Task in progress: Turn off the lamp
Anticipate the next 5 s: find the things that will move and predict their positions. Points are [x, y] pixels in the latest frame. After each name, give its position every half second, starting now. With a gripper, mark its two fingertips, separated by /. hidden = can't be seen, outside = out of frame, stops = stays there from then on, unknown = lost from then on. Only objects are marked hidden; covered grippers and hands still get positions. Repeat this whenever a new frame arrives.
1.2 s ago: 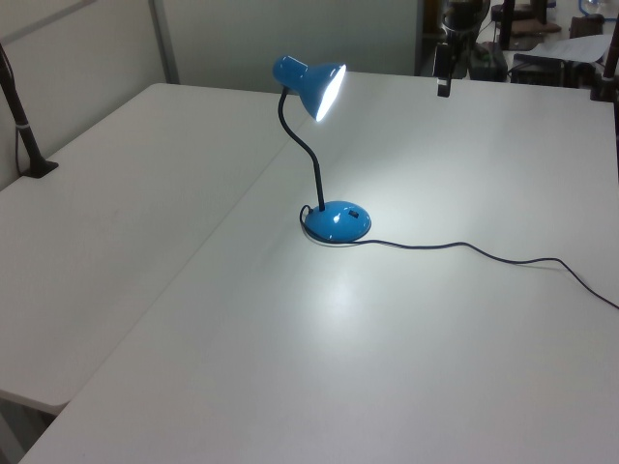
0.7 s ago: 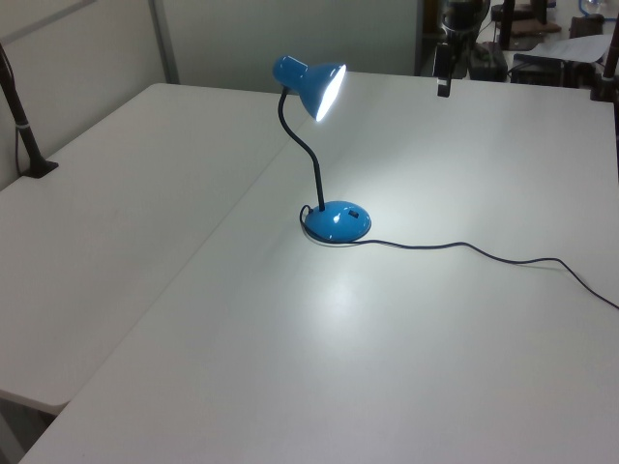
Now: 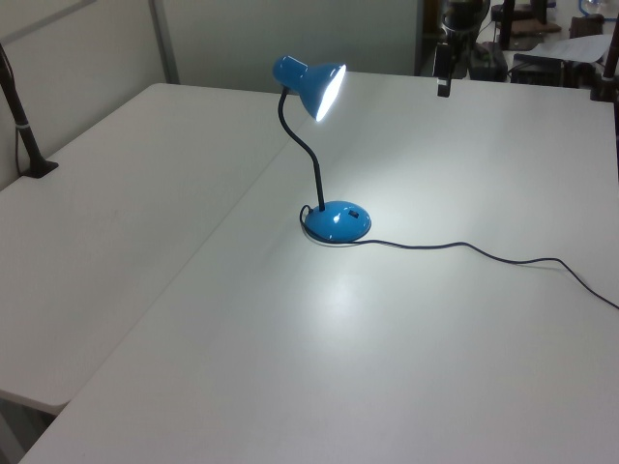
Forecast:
gripper: [460, 77]/[444, 96] [460, 77]/[444, 96] [460, 77]/[444, 96] [460, 77]/[444, 96] [457, 83]/[446, 97] [450, 97]/[450, 97] [430, 112]/[430, 112] [394, 170]/[394, 170] [364, 204]/[364, 205] [362, 211]/[362, 211] [357, 214]/[357, 214]

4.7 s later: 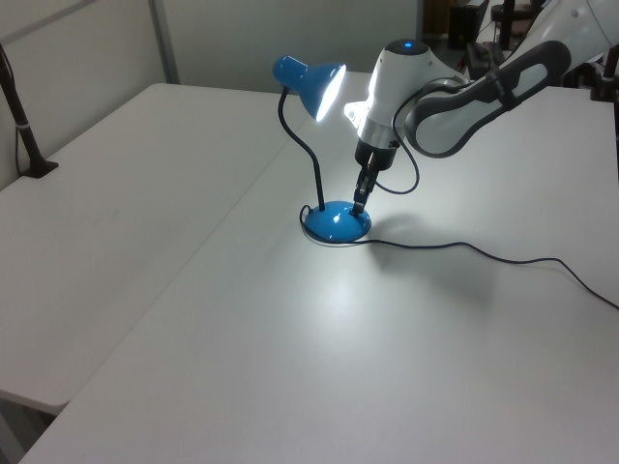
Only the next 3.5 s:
gripper: [358, 211]/[358, 211] [357, 214]/[357, 214] [357, 214]/[357, 215] [374, 229]/[374, 229] [381, 230]/[381, 231] [411, 185]/[411, 186] [447, 110]/[442, 123] [464, 79]/[452, 101]

